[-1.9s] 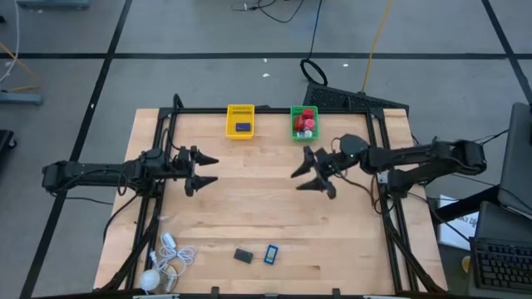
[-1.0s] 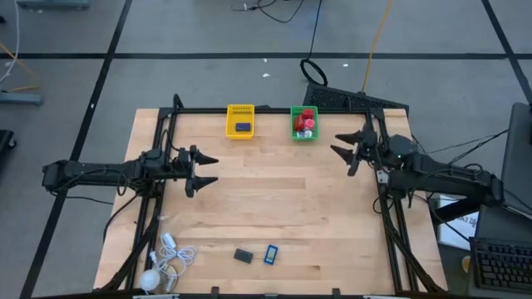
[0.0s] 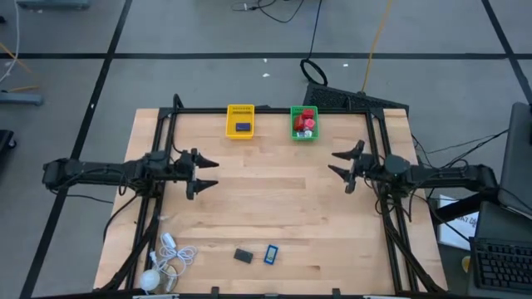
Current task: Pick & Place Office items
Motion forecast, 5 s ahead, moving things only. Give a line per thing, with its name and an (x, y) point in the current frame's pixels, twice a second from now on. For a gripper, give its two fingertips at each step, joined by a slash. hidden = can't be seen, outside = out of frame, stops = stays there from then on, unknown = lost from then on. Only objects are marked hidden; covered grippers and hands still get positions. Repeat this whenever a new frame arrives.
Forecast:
dark gray eraser: (244, 256) (244, 256) (244, 256) (244, 256) (244, 256) (244, 256) (248, 247) (254, 222) (258, 184) (253, 143) (240, 122)
robot's left gripper: (219, 165)/(219, 182) (221, 169)/(221, 185) (230, 186)/(229, 206) (245, 231)/(240, 253) (247, 251)/(242, 272) (248, 251)/(244, 268) (251, 250)/(250, 259) (259, 215)/(259, 224) (264, 183)/(264, 192) (256, 140)/(259, 147) (240, 117)/(245, 121)

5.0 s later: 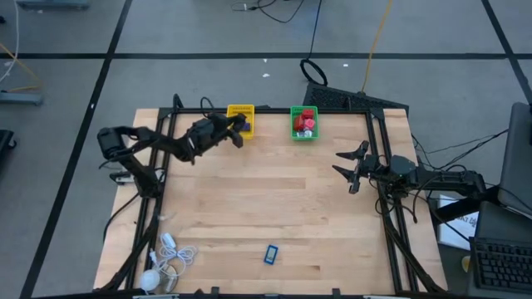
robot's left gripper: (240, 117)/(245, 121) (238, 112)/(244, 115) (237, 117)/(245, 121) (250, 118)/(256, 127) (260, 178)/(262, 192) (273, 233)/(273, 255) (270, 245)/(279, 261) (260, 242)/(272, 254) (255, 232)/(266, 246) (247, 198)/(256, 213) (234, 186)/(248, 197)

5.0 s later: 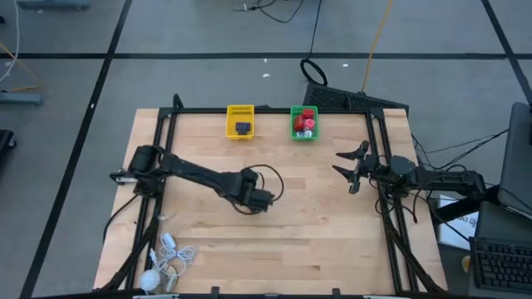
blue eraser with label: hidden hidden hidden hidden hidden hidden hidden (259, 143) (251, 128) (244, 119) (243, 118)
robot's left gripper: (234, 187)/(249, 197) (248, 204)/(260, 216) (245, 194)/(253, 210) (245, 192)/(253, 208) (247, 199)/(255, 213) (249, 200)/(256, 212) (258, 187)/(266, 200) (261, 142)/(270, 154) (236, 117)/(248, 121) (236, 117)/(248, 119) (234, 112)/(250, 115)

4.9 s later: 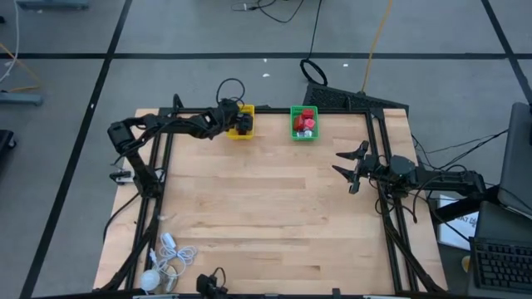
robot's left gripper: (234, 112)/(249, 116) (233, 115)/(246, 124) (217, 138)/(225, 153) (208, 159)/(208, 179) (202, 155)/(203, 175) (204, 156)/(205, 177) (207, 157)/(210, 176) stops
robot's right gripper: (333, 165)/(336, 155) (333, 165)/(336, 155) (333, 165)/(336, 155) (333, 165)/(336, 155) (333, 165)/(336, 155) (333, 165)/(336, 155) (333, 178)/(333, 167) stops

